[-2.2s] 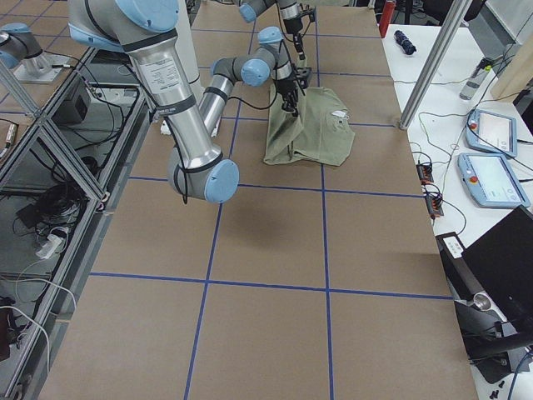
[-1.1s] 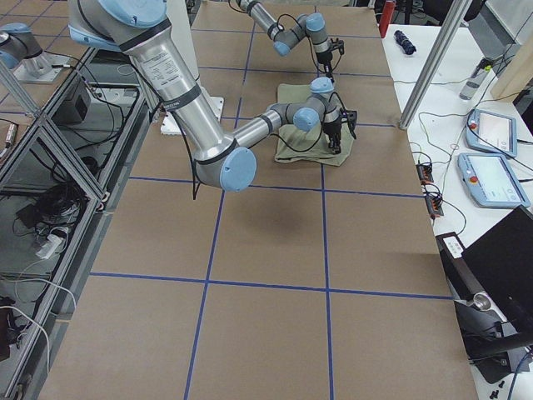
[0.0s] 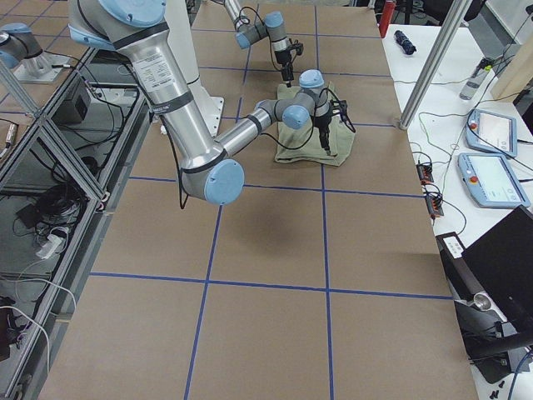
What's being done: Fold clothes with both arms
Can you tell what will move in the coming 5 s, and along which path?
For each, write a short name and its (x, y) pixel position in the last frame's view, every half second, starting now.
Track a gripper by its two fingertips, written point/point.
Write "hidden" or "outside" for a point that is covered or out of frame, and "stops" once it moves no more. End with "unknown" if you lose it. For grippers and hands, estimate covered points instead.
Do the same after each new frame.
olive green shirt: (313, 124) (313, 124) (313, 124) (312, 124) (313, 118) (317, 107) (326, 103) (335, 98) stops
robot's left gripper: (294, 81)/(291, 87) (283, 87)/(281, 93) (282, 88)/(281, 93) (282, 91)/(282, 91) (296, 79)/(296, 79) (332, 66)/(332, 67) (357, 64)/(357, 65) (349, 58)/(346, 65) (343, 56)/(339, 64) stops
robot's right gripper: (327, 134)/(328, 150) (326, 133)/(327, 149) (326, 133)/(326, 149) (326, 133)/(326, 149) (324, 132)/(324, 148) (321, 129)/(322, 145) (317, 124)/(318, 140) (316, 109)/(315, 125) (313, 112)/(308, 122) (310, 117)/(305, 126) (309, 118)/(306, 126)

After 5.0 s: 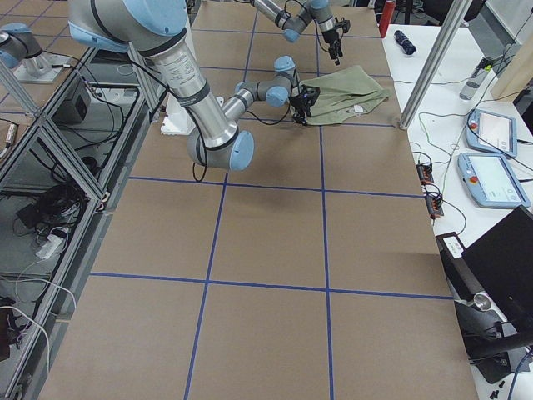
olive green shirt: (338, 97) (338, 97) (338, 97) (337, 96) (337, 96) (328, 99) (312, 106) (297, 113) stops
robot's right gripper: (309, 118)/(306, 126) (308, 118)/(305, 125) (307, 119)/(304, 125) (306, 120)/(304, 124) (305, 121)/(305, 121) (287, 118)/(287, 119) (254, 117)/(254, 117) (246, 117)/(244, 121) (260, 104)/(258, 117) (280, 102)/(279, 112) (291, 108)/(291, 112)

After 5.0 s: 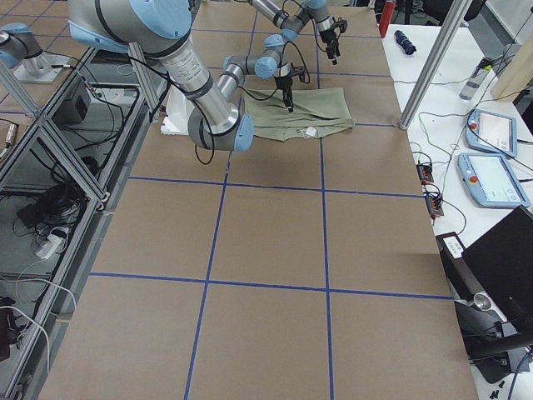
robot's right gripper: (292, 108)/(291, 112) (294, 112)/(294, 116) (294, 113)/(294, 116) (294, 114)/(294, 116) (295, 114)/(295, 117) (296, 115)/(296, 117) (300, 117)/(300, 117) (300, 130)/(300, 130) (294, 132)/(295, 135) (279, 111)/(279, 123) (265, 113)/(265, 123)

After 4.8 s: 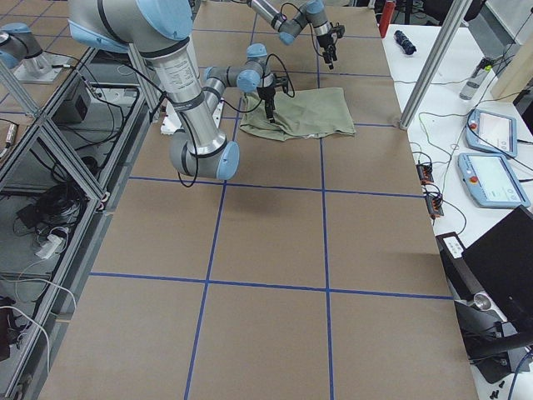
robot's left gripper: (335, 63)/(331, 70) (335, 63)/(331, 71) (334, 63)/(331, 71) (334, 63)/(331, 71) (334, 63)/(331, 71) (334, 63)/(331, 71) (334, 63)/(330, 70) (319, 58)/(315, 63) (286, 63)/(286, 66) (262, 80)/(265, 83) (250, 86)/(253, 91)
robot's right gripper: (270, 112)/(270, 123) (262, 116)/(262, 124) (260, 119)/(261, 125) (260, 123)/(260, 124) (258, 127)/(258, 127) (256, 134)/(256, 134) (256, 118)/(257, 125) (258, 105)/(258, 121) (264, 104)/(260, 121) (269, 107)/(263, 124) (270, 108)/(264, 125)

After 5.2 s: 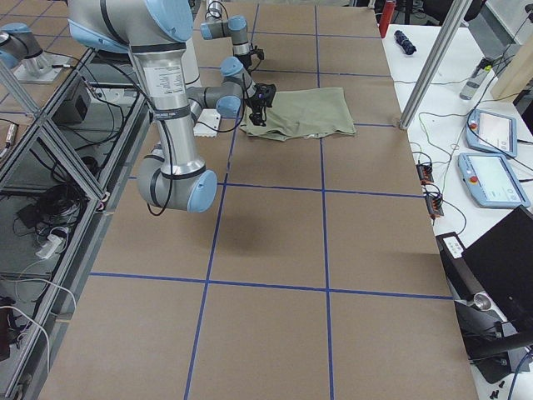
robot's right gripper: (270, 109)/(265, 126) (270, 109)/(265, 126) (271, 111)/(265, 128) (264, 117)/(256, 130) (255, 124)/(246, 136) (257, 122)/(249, 133) (257, 124)/(249, 134) (257, 125)/(250, 134) (258, 125)/(251, 133) (260, 124)/(257, 128) (259, 125)/(259, 126)

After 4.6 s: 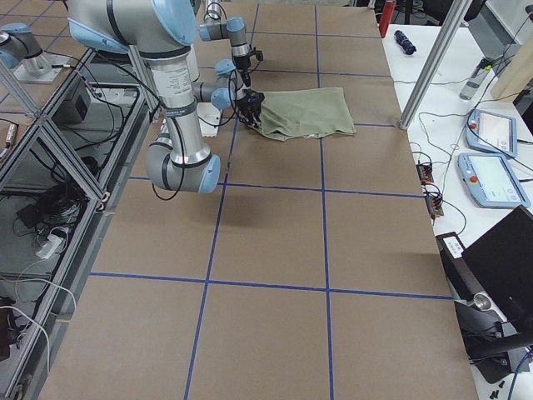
olive green shirt: (299, 113) (298, 111) (297, 108) (292, 110) (287, 112) (283, 114) (286, 115) stops
robot's left gripper: (249, 95)/(249, 95) (249, 93)/(249, 94) (244, 75)/(244, 75) (235, 53)/(235, 53) (256, 71)/(256, 71) (289, 79)/(289, 80) (300, 87)/(300, 87) (300, 88)/(301, 89) (303, 80)/(303, 86) stops
robot's right gripper: (260, 125)/(258, 128) (259, 124)/(258, 125) (251, 107)/(250, 108) (237, 93)/(236, 94) (261, 101)/(260, 102) (289, 112)/(288, 113) (301, 121)/(300, 122) (304, 123)/(303, 125) (306, 113)/(301, 123) (301, 108)/(294, 120) (299, 114)/(298, 116)

